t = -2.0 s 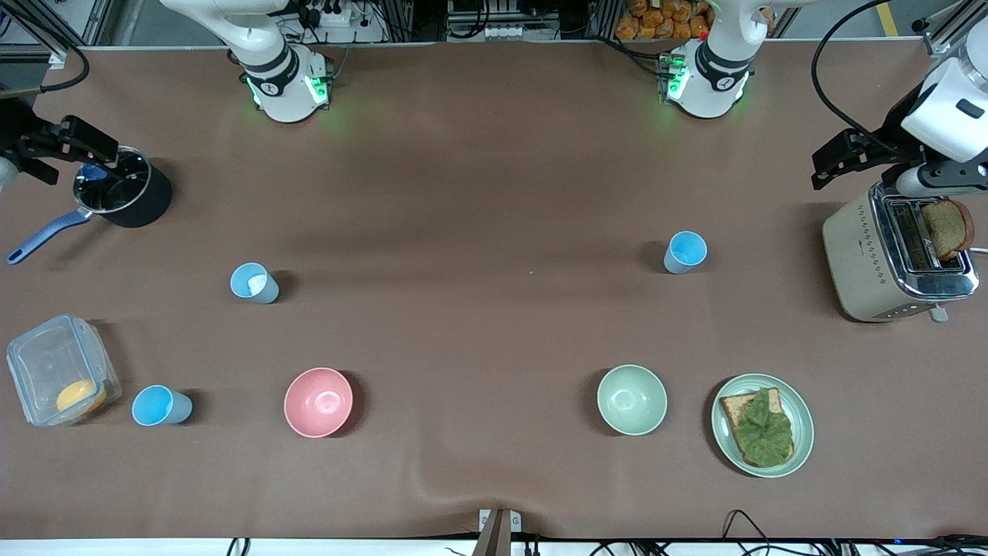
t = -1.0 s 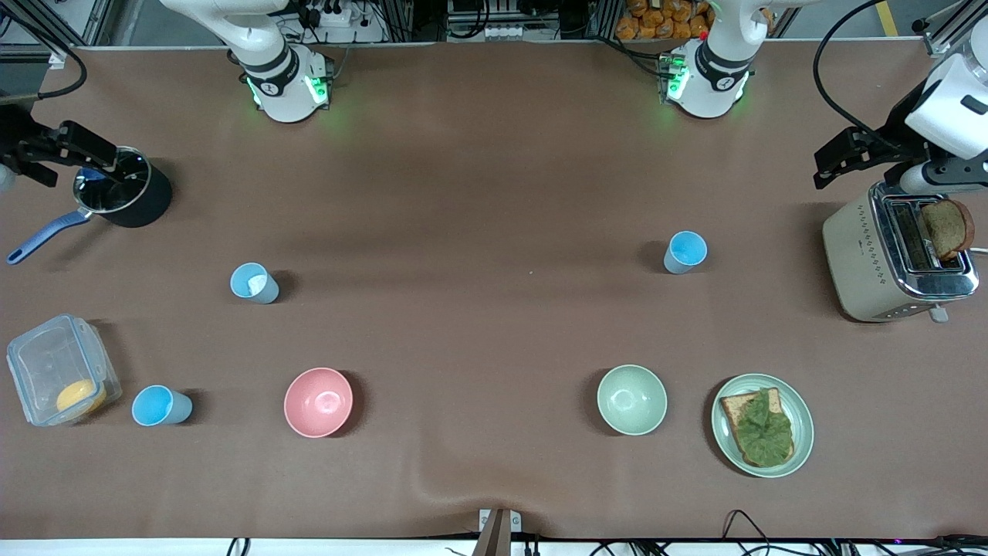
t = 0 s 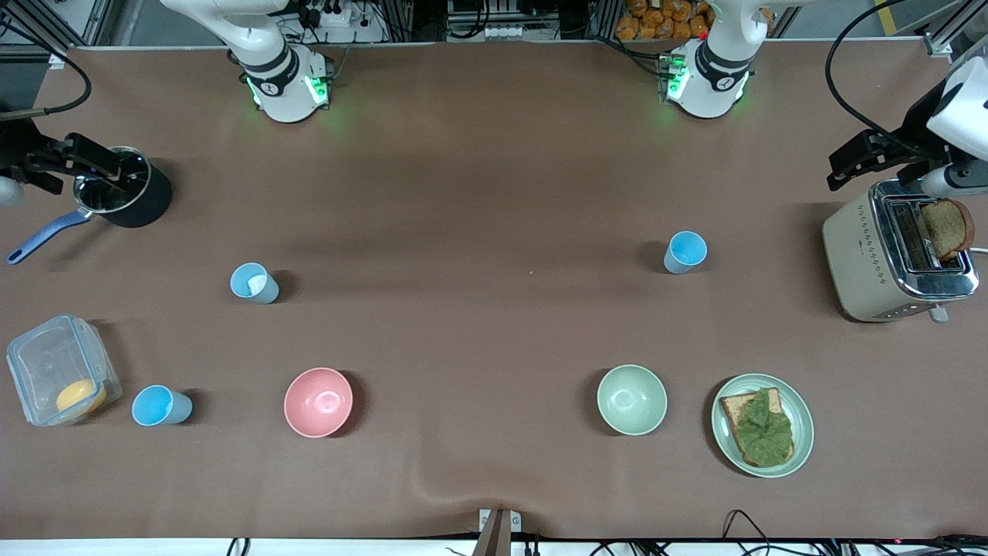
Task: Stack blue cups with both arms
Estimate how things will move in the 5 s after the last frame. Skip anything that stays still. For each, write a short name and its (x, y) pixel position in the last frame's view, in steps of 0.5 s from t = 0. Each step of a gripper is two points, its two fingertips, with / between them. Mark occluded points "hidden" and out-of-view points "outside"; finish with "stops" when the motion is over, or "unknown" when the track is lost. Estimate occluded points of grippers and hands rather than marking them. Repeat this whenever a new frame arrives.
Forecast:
pale blue cup with white inside: (255, 283) (255, 283) (255, 283) (255, 283) (255, 283) (262, 285) (307, 290) (410, 269) (479, 270) (498, 276) (500, 276)
robot's left gripper: (833, 186)/(897, 181) (828, 186)/(892, 180) (828, 186)/(892, 180) (828, 186)/(892, 180) (830, 186)/(894, 180) (830, 186)/(894, 180) (831, 186)/(895, 180) (831, 186)/(895, 180) (830, 186)/(894, 180) (820, 189)/(883, 185) (800, 202)/(862, 199)
robot's right gripper: (63, 188)/(124, 184) (97, 215)/(153, 213) (161, 266)/(207, 266) (197, 274)/(232, 274) (214, 280)/(238, 280) (238, 284)/(239, 284) (290, 290)/(291, 290) (394, 265)/(396, 265) (463, 266)/(464, 266) (483, 271)/(487, 272) (466, 266)/(499, 273)

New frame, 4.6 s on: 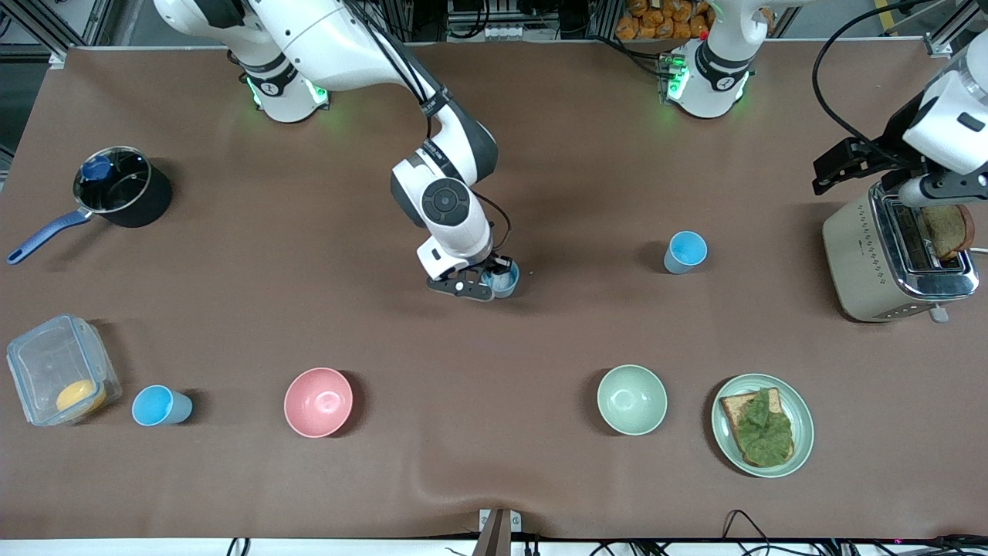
bright blue cup: (685, 252) (685, 252) (685, 252) (685, 252) (685, 252) (685, 252) (686, 252) (691, 256) (694, 260) (678, 267) (602, 266)
robot's left gripper: (818, 190)/(881, 185) (794, 207)/(855, 205) (740, 232)/(794, 232) (688, 243)/(736, 247) (663, 248)/(707, 253) (648, 255)/(689, 260) (655, 254)/(684, 257) (671, 254)/(676, 255) (684, 255)/(685, 255) (667, 255)/(668, 256) (582, 259)/(584, 259)
robot's right gripper: (481, 271)/(489, 272) (461, 266)/(499, 274) (385, 261)/(434, 271) (245, 261)/(298, 272) (96, 246)/(156, 247) (36, 205)/(98, 207) (45, 189)/(106, 190) (49, 187)/(111, 187) stops

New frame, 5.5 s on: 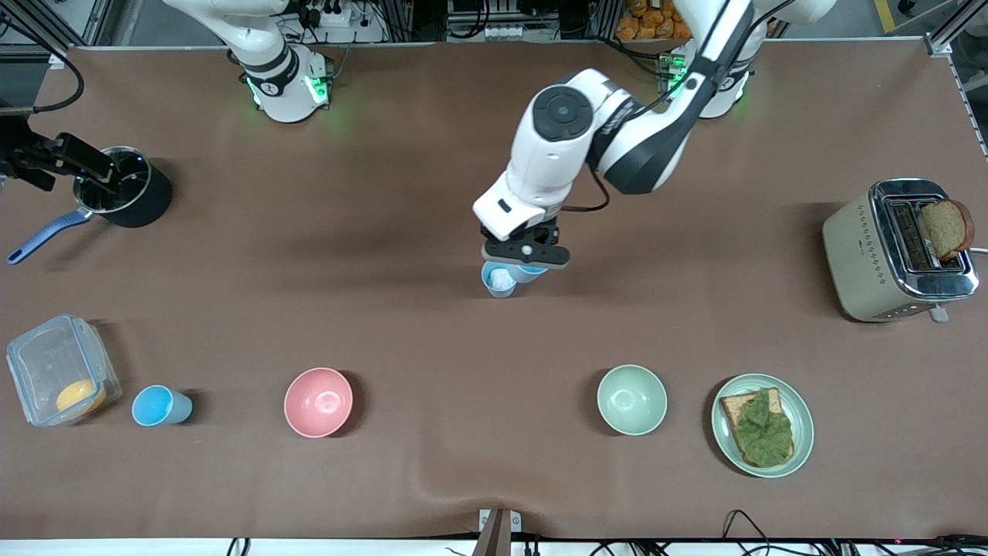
bright blue cup: (523, 264) (509, 269) (498, 273) stops
robot's left gripper: (509, 253)/(511, 253) (491, 252)/(492, 252) (486, 262)/(487, 262) (480, 263)/(488, 264) (480, 275)/(514, 275) (579, 296)/(630, 292) (730, 256)/(784, 253) (788, 198)/(845, 194) (794, 169)/(853, 165) (799, 169)/(858, 164) (819, 173)/(880, 171)

